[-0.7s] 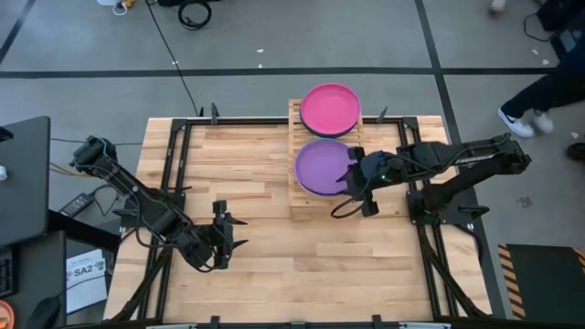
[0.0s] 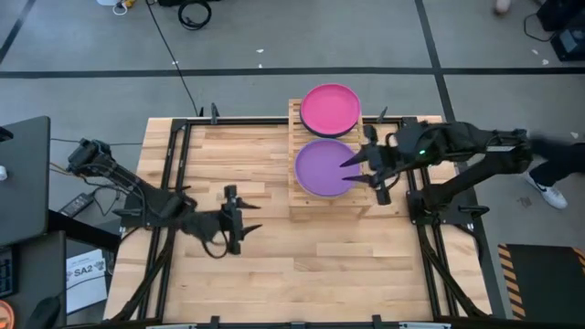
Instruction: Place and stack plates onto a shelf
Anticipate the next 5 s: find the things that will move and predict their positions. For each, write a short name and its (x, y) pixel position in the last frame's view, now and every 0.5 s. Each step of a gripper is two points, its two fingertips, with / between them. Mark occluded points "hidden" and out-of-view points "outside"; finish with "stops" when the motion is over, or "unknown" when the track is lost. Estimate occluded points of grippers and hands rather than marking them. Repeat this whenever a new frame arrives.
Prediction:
robot's left gripper: (260, 210)/(262, 225) (247, 166)/(249, 182) (221, 164)/(223, 180) (213, 166)/(216, 180) (214, 168)/(216, 182) (221, 171)/(224, 184) (223, 167)/(227, 180) stops
robot's right gripper: (342, 180)/(340, 169) (375, 182)/(372, 171) (384, 184)/(381, 175) (389, 186)/(386, 177) (388, 191)/(385, 182) (381, 196)/(377, 188) (371, 200)/(368, 192) (365, 197)/(363, 189) (366, 194)/(364, 186) (364, 189)/(363, 181) (364, 189)/(363, 181)

